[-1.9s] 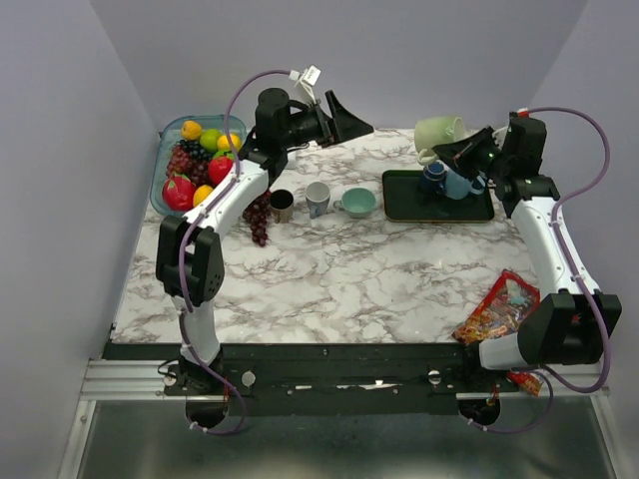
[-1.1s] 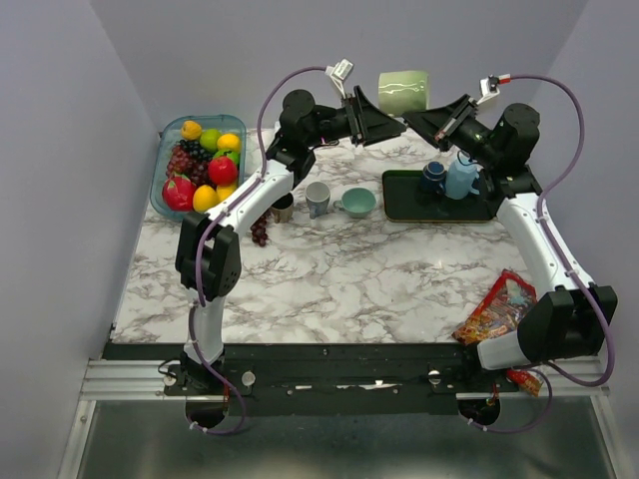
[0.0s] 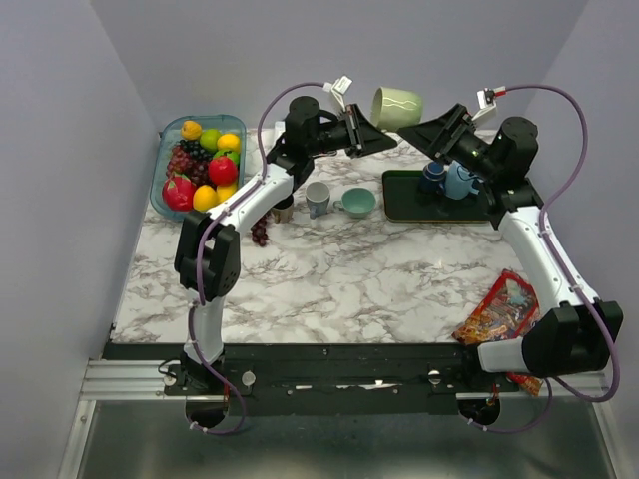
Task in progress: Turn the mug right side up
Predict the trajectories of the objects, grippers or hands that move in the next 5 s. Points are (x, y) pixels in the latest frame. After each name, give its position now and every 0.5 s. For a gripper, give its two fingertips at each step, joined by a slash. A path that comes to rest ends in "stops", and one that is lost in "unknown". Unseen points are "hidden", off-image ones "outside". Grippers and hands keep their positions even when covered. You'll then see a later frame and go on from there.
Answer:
light green mug: (396, 110) (351, 130) (297, 196) (270, 206) (256, 208) (268, 231) (279, 246) stops
robot's left gripper: (393, 141)/(395, 140) (347, 161)/(350, 162) (291, 223)/(294, 224) (263, 231)/(267, 231) (259, 235)/(263, 235) (270, 258)/(273, 258) (278, 272)/(281, 272) (272, 268)/(283, 268) (251, 243)/(284, 241) (260, 201)/(294, 199) (270, 193)/(304, 195)
robot's right gripper: (401, 130)/(411, 139) (408, 144)/(429, 157) (410, 161)/(432, 176) (408, 166)/(431, 182) (408, 164)/(432, 181) (407, 167)/(430, 184) (410, 177)/(435, 193) (417, 185)/(445, 202) (432, 186)/(464, 199) (430, 182)/(460, 183) (424, 185)/(449, 182)

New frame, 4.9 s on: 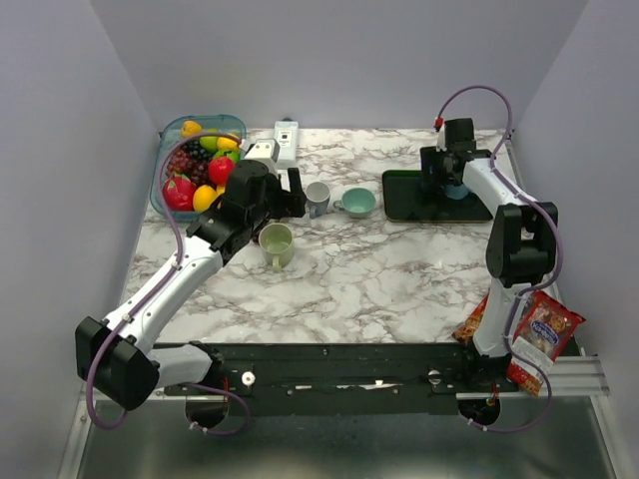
dark blue mug: (432, 178) (432, 178) (432, 178) (431, 177) (426, 167) (406, 123) (404, 103) (407, 100) stops
robot's left gripper: (272, 195)/(305, 197) (266, 190)/(299, 193) (263, 191)/(296, 196) (265, 195)/(297, 199) (273, 194)/(304, 198) (320, 160)/(347, 167) (370, 119)/(389, 123) (391, 121)/(399, 121) (397, 120)/(400, 120) (400, 116)/(403, 115) (404, 120)/(406, 118)
robot's right gripper: (426, 183)/(451, 180) (422, 190)/(445, 187) (428, 190)/(439, 188) (435, 190)/(435, 190) (430, 182)/(430, 182) (406, 142)/(406, 142) (402, 125)/(402, 125) (403, 123)/(403, 123) (404, 123)/(404, 123) (405, 120)/(405, 120) (399, 123)/(399, 123)

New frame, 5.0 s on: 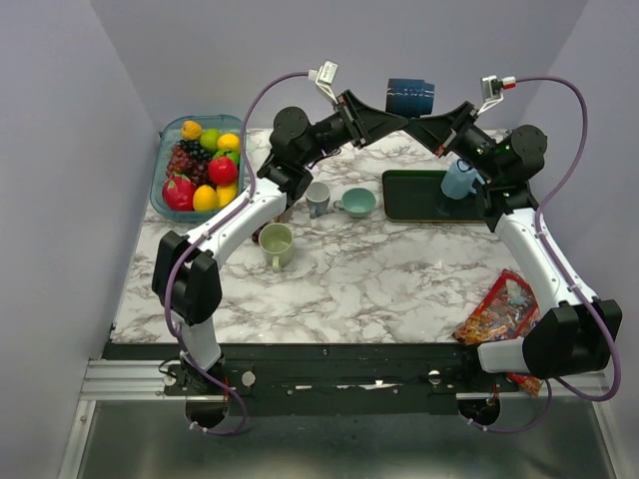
dark blue mug: (409, 99) (397, 114) (393, 132) (387, 140) (382, 144) (337, 167) (314, 230) (310, 242) stops
robot's left gripper: (404, 120)/(406, 118) (390, 133)/(399, 130) (361, 142)/(377, 140) (370, 133)/(376, 133) (378, 138)/(378, 138) (345, 163)/(345, 163) (323, 233)/(323, 233) (322, 244)/(322, 244) (316, 235)/(332, 241) (307, 183)/(336, 193) (284, 168)/(315, 175)
robot's right gripper: (399, 123)/(399, 123) (393, 136)/(393, 136) (390, 153)/(390, 153) (385, 161)/(385, 161) (380, 166)/(382, 167) (390, 178)/(407, 187) (402, 195)/(423, 206) (403, 199)/(425, 210) (415, 198)/(442, 207) (455, 198)/(484, 205) (468, 186)/(496, 179)

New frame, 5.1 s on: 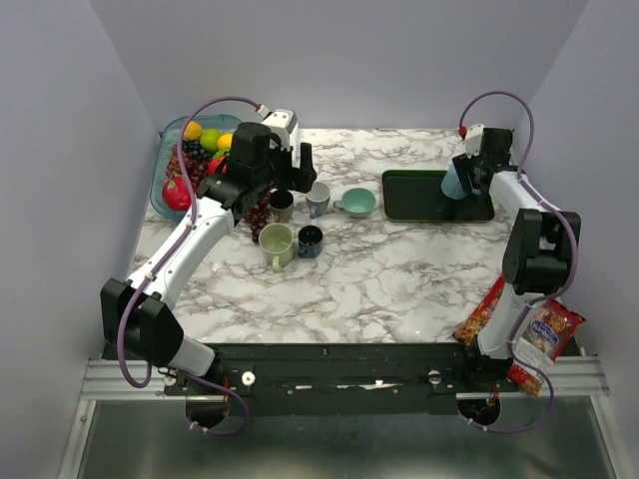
light blue mug: (460, 179) (457, 177) (454, 177) (450, 179) (449, 179) (449, 178) (446, 175) (434, 148) (425, 112) (421, 103) (417, 110)
robot's left gripper: (285, 168)/(316, 175) (291, 173)/(320, 180) (291, 172)/(321, 179) (293, 178)/(322, 185) (295, 181)/(323, 188) (295, 182)/(324, 189) (296, 183)/(324, 189) (310, 175)/(336, 180) (372, 144)/(388, 148) (403, 128)/(410, 128) (413, 135)/(414, 135)
robot's right gripper: (468, 184)/(495, 173) (454, 187)/(475, 172) (448, 194)/(469, 183) (440, 197)/(457, 192) (445, 198)/(462, 195) (450, 187)/(460, 186) (454, 182)/(454, 182) (441, 163)/(441, 163) (425, 128)/(425, 128) (414, 127)/(414, 127) (417, 131)/(418, 131)

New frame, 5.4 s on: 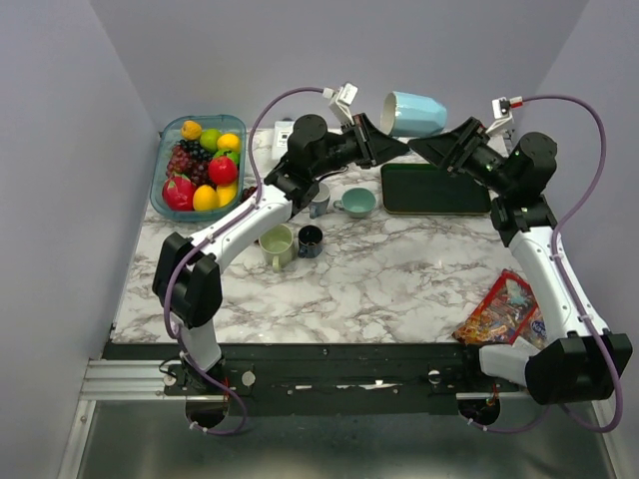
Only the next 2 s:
light blue mug: (413, 116) (371, 181) (348, 227) (351, 237) (353, 238)
robot's left gripper: (405, 145)/(407, 144) (362, 202)/(365, 203) (337, 245)/(340, 247) (338, 254)/(341, 256) (327, 235)/(352, 250)
robot's right gripper: (411, 141)/(422, 146) (424, 167)/(449, 182) (424, 179)/(451, 195) (423, 184)/(449, 200) (428, 185)/(455, 203)

